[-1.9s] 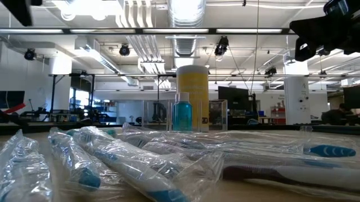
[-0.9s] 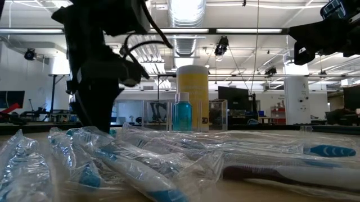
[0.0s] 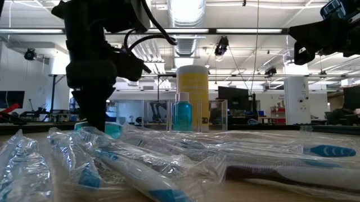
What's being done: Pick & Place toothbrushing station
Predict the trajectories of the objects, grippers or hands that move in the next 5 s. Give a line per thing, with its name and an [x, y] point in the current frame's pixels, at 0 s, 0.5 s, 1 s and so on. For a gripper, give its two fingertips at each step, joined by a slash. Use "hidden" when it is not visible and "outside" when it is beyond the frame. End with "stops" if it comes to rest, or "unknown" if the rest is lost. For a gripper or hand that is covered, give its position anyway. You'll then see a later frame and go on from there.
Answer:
small blue mouthwash bottle: [101, 131] [110, 132] [115, 132] [115, 132] [115, 132] [115, 132] [119, 131] [120, 92] [115, 47] [129, 34] [139, 48]
robot's left gripper: [103, 124]/[103, 124] [112, 105]/[112, 106] [117, 95]/[116, 96] [119, 101]/[107, 109] [121, 113]/[108, 120] [119, 133]/[105, 140] [119, 136]/[116, 137] [117, 90]/[113, 90] [116, 48]/[113, 45] [129, 37]/[126, 34] [138, 52]/[136, 49]
robot's right gripper: [288, 31]/[288, 31] [288, 31]/[288, 31] [288, 30]/[288, 30] [288, 30]/[288, 30] [288, 31]/[288, 31] [286, 34]/[286, 34] [286, 34]/[286, 34] [286, 34]/[286, 34] [271, 33]/[271, 33] [203, 7]/[199, 17] [180, 24]/[174, 31]

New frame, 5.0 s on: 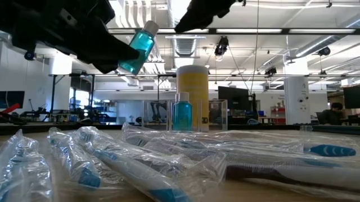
small blue mouthwash bottle: [139, 48] [140, 52] [141, 57] [141, 57] [141, 57] [141, 57] [141, 58] [158, 45] [210, 13] [208, 45] [204, 65]
robot's left gripper: [138, 52]/[136, 49] [140, 57]/[138, 54] [140, 59]/[138, 56] [140, 59]/[138, 56] [140, 59]/[139, 56] [140, 59]/[138, 57] [141, 59]/[137, 53] [123, 46]/[112, 31] [95, 42]/[89, 35] [90, 49]/[89, 48] [89, 56]/[88, 55]
robot's right gripper: [180, 24]/[174, 31] [160, 21]/[153, 27] [151, 25]/[146, 30] [154, 30]/[148, 36] [151, 41]/[146, 45] [148, 39]/[146, 41] [150, 40]/[147, 42] [167, 25]/[163, 29] [216, 0]/[213, 5] [217, 35]/[216, 37] [202, 62]/[198, 62]

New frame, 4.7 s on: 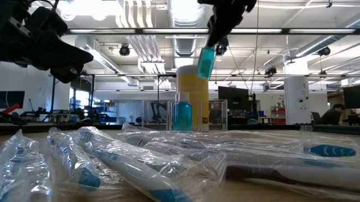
small blue mouthwash bottle: [207, 58] [202, 69] [197, 79] [192, 89] [194, 97] [193, 105] [192, 113] stops
robot's left gripper: [90, 51]/[89, 50] [87, 62]/[86, 62] [85, 67]/[85, 66] [85, 67]/[85, 67] [85, 68]/[84, 67] [85, 67]/[84, 67] [85, 67]/[84, 67] [85, 67]/[84, 67] [85, 68]/[85, 67] [93, 29]/[93, 29] [85, 27]/[85, 27]
robot's right gripper: [207, 48]/[206, 49] [195, 64]/[191, 63] [193, 70]/[189, 70] [192, 78]/[189, 78] [192, 84]/[189, 84] [193, 92]/[191, 92] [190, 108]/[188, 107] [196, 70]/[193, 70] outside outside outside

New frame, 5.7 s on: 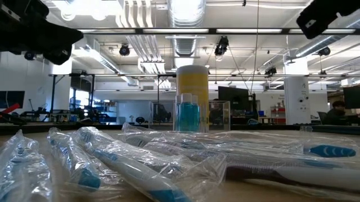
small blue mouthwash bottle: hidden hidden hidden hidden hidden hidden hidden hidden hidden [299, 0] [292, 9]
robot's left gripper: [79, 38]/[78, 37] [77, 47]/[75, 45] [72, 48]/[70, 47] [71, 49]/[69, 48] stops
robot's right gripper: [306, 12]/[304, 14] outside outside outside outside outside outside outside outside outside outside/[315, 4]

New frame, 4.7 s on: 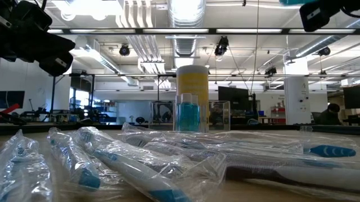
small blue mouthwash bottle: [299, 0] [287, 15] [274, 29] [255, 44] [226, 58] [203, 72] [202, 85] [200, 98] [200, 107] [201, 111] [201, 114]
robot's left gripper: [70, 50]/[68, 49] [71, 51]/[69, 49] [73, 49]/[72, 48] [79, 48]/[78, 46] [80, 51]/[79, 50] [79, 52]/[78, 51] [77, 52]/[76, 50] [76, 51]/[75, 50] [76, 51]/[75, 50] [76, 51]/[75, 50] [73, 50]/[71, 49]
robot's right gripper: outside [325, 6]/[315, 13] [294, 26]/[290, 30] [259, 23]/[257, 24] [213, 43]/[210, 43] [199, 58]/[200, 60] [193, 70]/[194, 72] [190, 77]/[192, 79] [194, 95]/[195, 96] [195, 96]/[196, 97] [209, 66]/[209, 69]

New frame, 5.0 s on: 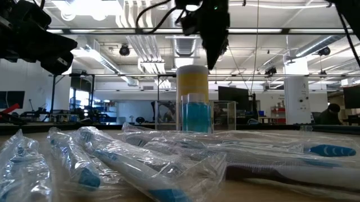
robot's left gripper: [73, 50]/[71, 49] [72, 70]/[71, 69] [81, 92]/[81, 91] [108, 83]/[108, 83] [133, 92]/[133, 92] [149, 108]/[149, 108] [150, 109]/[151, 109] [151, 111]/[151, 111] [151, 112]/[151, 112] [150, 114]/[150, 114] [142, 106]/[143, 106]
robot's right gripper: [209, 66]/[209, 69] [226, 42]/[228, 46] [245, 80]/[245, 80] [247, 101]/[247, 101] [244, 123]/[244, 123] [240, 122]/[240, 122] [234, 116]/[234, 116] [234, 116]/[234, 116] [234, 116]/[234, 116] [233, 115]/[233, 115] [234, 119]/[234, 119]

